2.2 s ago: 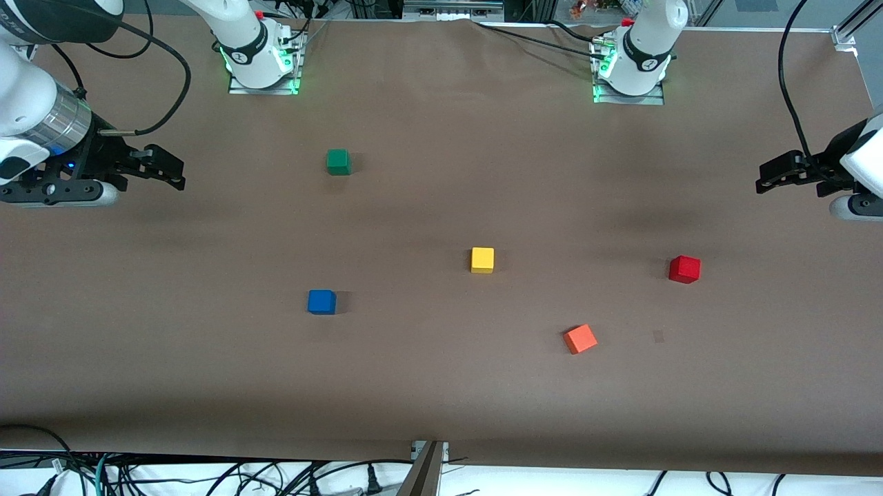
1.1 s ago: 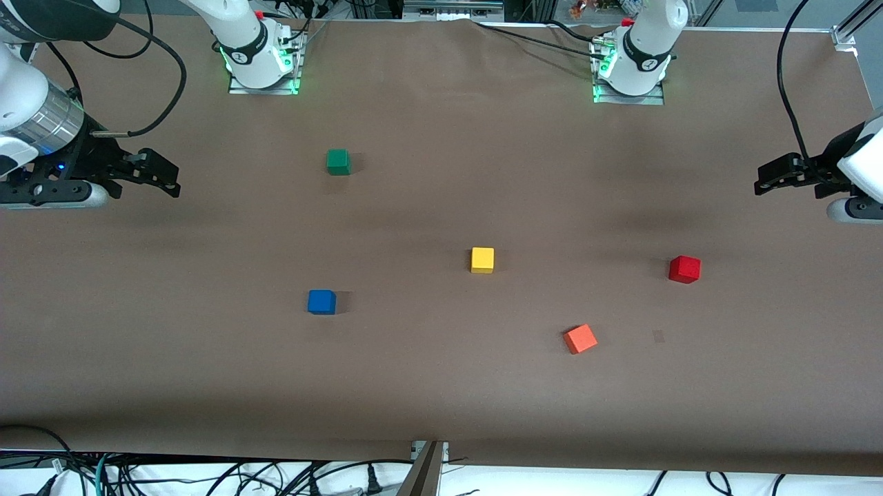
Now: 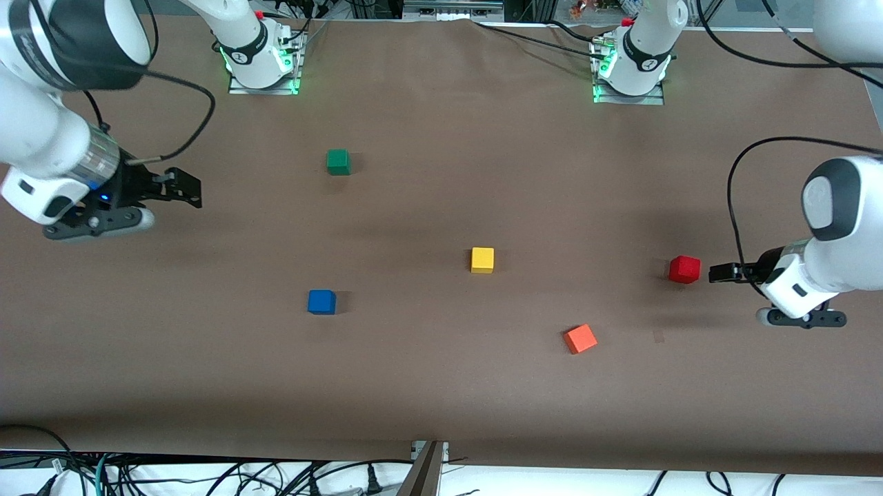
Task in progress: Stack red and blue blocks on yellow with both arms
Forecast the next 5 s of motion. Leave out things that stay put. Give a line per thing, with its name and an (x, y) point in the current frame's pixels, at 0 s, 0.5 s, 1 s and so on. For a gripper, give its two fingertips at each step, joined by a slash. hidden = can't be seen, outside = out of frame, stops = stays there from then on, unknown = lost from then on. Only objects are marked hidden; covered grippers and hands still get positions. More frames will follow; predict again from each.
blue block: (322, 302) (322, 302) (322, 302) (322, 302) (321, 302) (317, 300) (283, 290) (257, 271) (261, 260) (289, 258) (307, 260)
red block: (684, 269) (684, 269) (684, 269) (685, 269) (687, 273) (635, 271) (565, 259) (523, 255) (495, 251) (485, 250) (483, 253)
robot's left gripper: (712, 278)/(755, 280) (681, 286)/(719, 288) (674, 277)/(710, 281) (676, 275)/(703, 279) (679, 279)/(701, 283) (624, 277)/(648, 278) (558, 266)/(582, 266) (504, 257)/(527, 258) (482, 247)/(504, 249) (471, 247)/(494, 248) (471, 251)/(493, 252)
robot's right gripper: (149, 213)/(199, 205) (225, 259)/(267, 246) (274, 300)/(310, 289) (294, 310)/(329, 300) (306, 310)/(335, 302) (307, 310)/(327, 305) (271, 299)/(294, 294) (246, 281)/(270, 275) (234, 267)/(260, 263) (276, 269)/(302, 267) (289, 269)/(316, 268)

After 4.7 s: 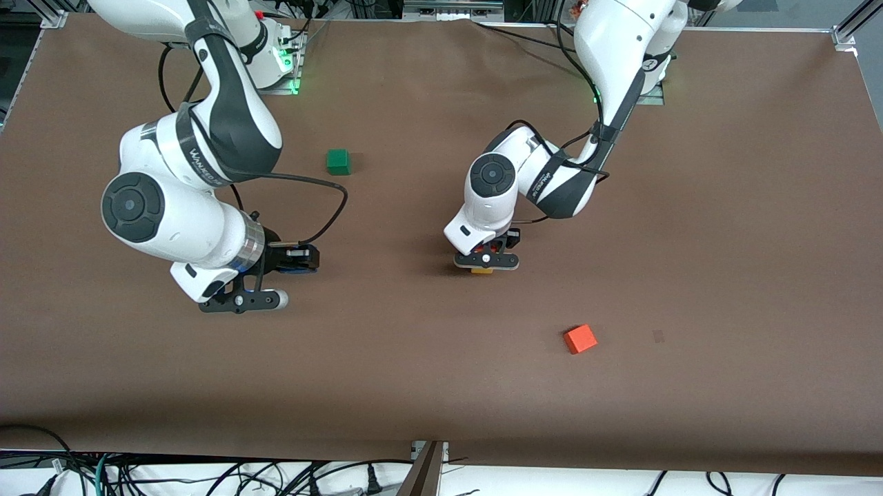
blue block: (302, 258) (310, 262) (330, 258) (349, 254) (370, 249) (435, 235) (475, 230) (480, 236) (484, 242) stops
robot's left gripper: (472, 248)/(494, 249) (470, 256)/(492, 257) (470, 260)/(492, 261) (466, 267)/(505, 268) (522, 271)/(569, 265) (637, 254)/(692, 250) (716, 236)/(774, 233) (756, 220)/(814, 221) (745, 200)/(800, 202) stops
robot's right gripper: (285, 268)/(311, 266) (294, 271)/(321, 270) (304, 272)/(330, 271) (315, 267)/(341, 269) (354, 254)/(379, 259) (417, 243)/(441, 248) (453, 240)/(477, 244) (470, 246)/(494, 249) (472, 248)/(496, 250) (471, 248)/(497, 249) (455, 246)/(495, 251)

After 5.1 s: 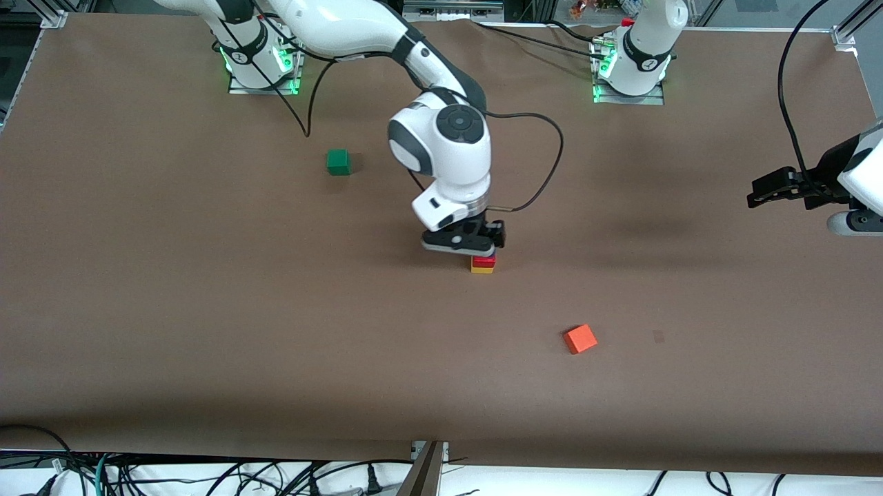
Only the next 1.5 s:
robot's right gripper: (448, 248)/(488, 253) (349, 261)/(394, 273) (206, 228)/(254, 234) (128, 175)/(180, 174)

